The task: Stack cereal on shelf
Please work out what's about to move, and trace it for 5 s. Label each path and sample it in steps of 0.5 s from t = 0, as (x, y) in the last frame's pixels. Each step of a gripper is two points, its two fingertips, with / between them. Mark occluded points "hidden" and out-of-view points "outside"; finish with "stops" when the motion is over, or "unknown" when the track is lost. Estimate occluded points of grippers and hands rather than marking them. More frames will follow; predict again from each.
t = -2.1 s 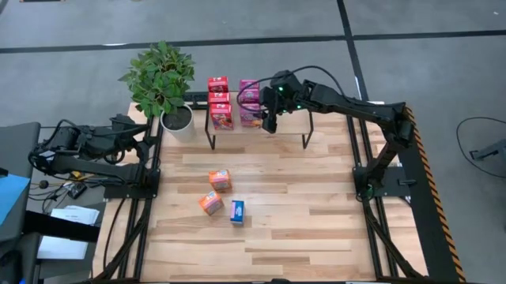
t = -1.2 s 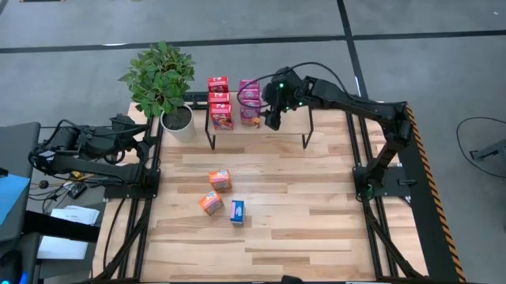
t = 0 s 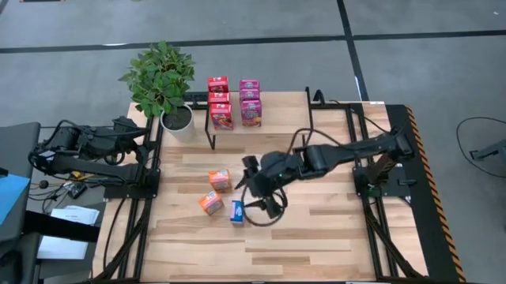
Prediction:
orange cereal box: (220, 180) (220, 180) (219, 180) (219, 180) (219, 180) (219, 181) (223, 175) (227, 169) (233, 160) (247, 136) (262, 111)
robot's right gripper: (242, 206)/(235, 188) (223, 179)/(223, 163) (221, 180)/(221, 165) (223, 182)/(223, 161) (223, 182)/(223, 163) (225, 185)/(224, 167) (225, 183)/(224, 170) (225, 180)/(224, 172) (242, 161)/(241, 150) (284, 96)/(287, 86) (284, 89)/(286, 81)

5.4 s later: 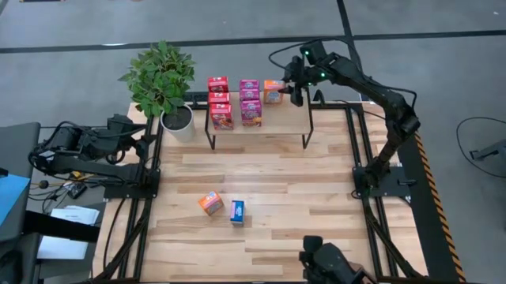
robot's right gripper: (279, 94)/(280, 85) (282, 96)/(283, 85) (287, 84)/(290, 72) (282, 99)/(285, 87) (278, 99)/(281, 87) (281, 95)/(284, 82) (288, 83)/(293, 70) (257, 127)/(256, 112) (216, 187)/(211, 172) (210, 210)/(204, 196) (214, 202)/(209, 188)

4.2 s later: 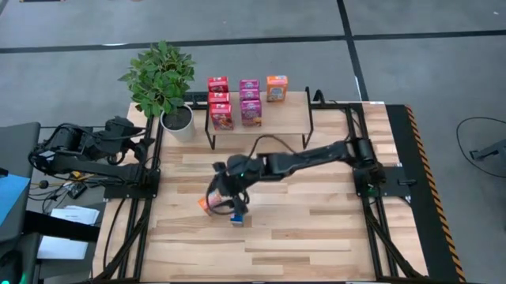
orange cereal box: (211, 203) (212, 203) (212, 203) (212, 202) (211, 203) (210, 202) (210, 191) (210, 180) (232, 158) (259, 133) (286, 108)
robot's right gripper: (213, 206)/(207, 192) (210, 201)/(206, 188) (215, 202)/(210, 188) (214, 205)/(207, 186) (215, 207)/(208, 189) (215, 207)/(210, 192) (214, 202)/(211, 192) (212, 183)/(210, 173) (239, 144)/(238, 132) (296, 99)/(299, 88) (299, 99)/(301, 90)

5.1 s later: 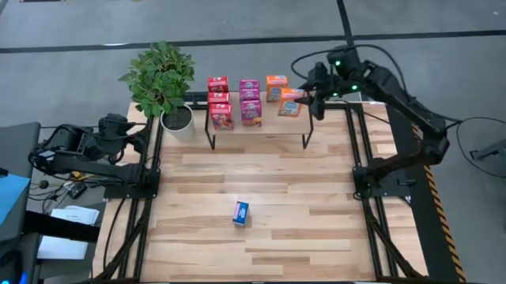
orange cereal box: (291, 103) (282, 102) (276, 101) stops
robot's right gripper: (294, 101)/(296, 91) (279, 99)/(280, 89) (278, 100)/(279, 91) (280, 101)/(281, 90) (282, 98)/(284, 86) (295, 99)/(297, 90) (290, 100)/(290, 94) (289, 93)/(290, 88) (288, 92)/(288, 85) (266, 157)/(261, 139) (245, 223)/(232, 207)

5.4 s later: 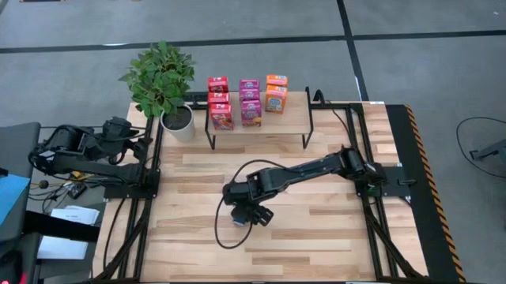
blue cereal box: (240, 213) (242, 214) (244, 213) (257, 177) (275, 130) (280, 114) (276, 113) stops
robot's left gripper: (141, 131)/(154, 139) (140, 130)/(153, 138) (140, 130)/(153, 138) (140, 130)/(153, 138) (140, 130)/(153, 138) (140, 129)/(153, 136) (140, 129)/(153, 136) (140, 129)/(153, 136) (140, 129)/(153, 136) (141, 132)/(154, 140) (143, 120)/(154, 128)
robot's right gripper: (248, 218)/(234, 206) (253, 215)/(241, 205) (250, 215)/(243, 209) (260, 185)/(255, 176) (281, 122)/(281, 112) (283, 113)/(282, 104) (280, 113)/(280, 102) (280, 113)/(279, 101) (284, 112)/(284, 99) (312, 93)/(315, 79) (336, 119)/(337, 106)

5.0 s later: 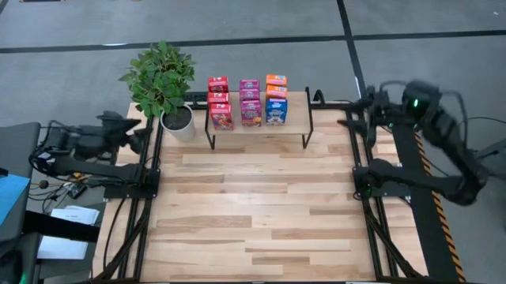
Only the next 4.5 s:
robot's left gripper: (143, 120)/(154, 128) (148, 130)/(152, 140) (163, 136)/(168, 146) (183, 146)/(189, 156) (189, 155)/(191, 168) (195, 163)/(196, 177) stops
robot's right gripper: (336, 119)/(337, 106) (320, 150)/(317, 140) (310, 157)/(312, 148) (311, 150)/(314, 142) (317, 161)/(314, 151) (310, 172)/(310, 163) stops

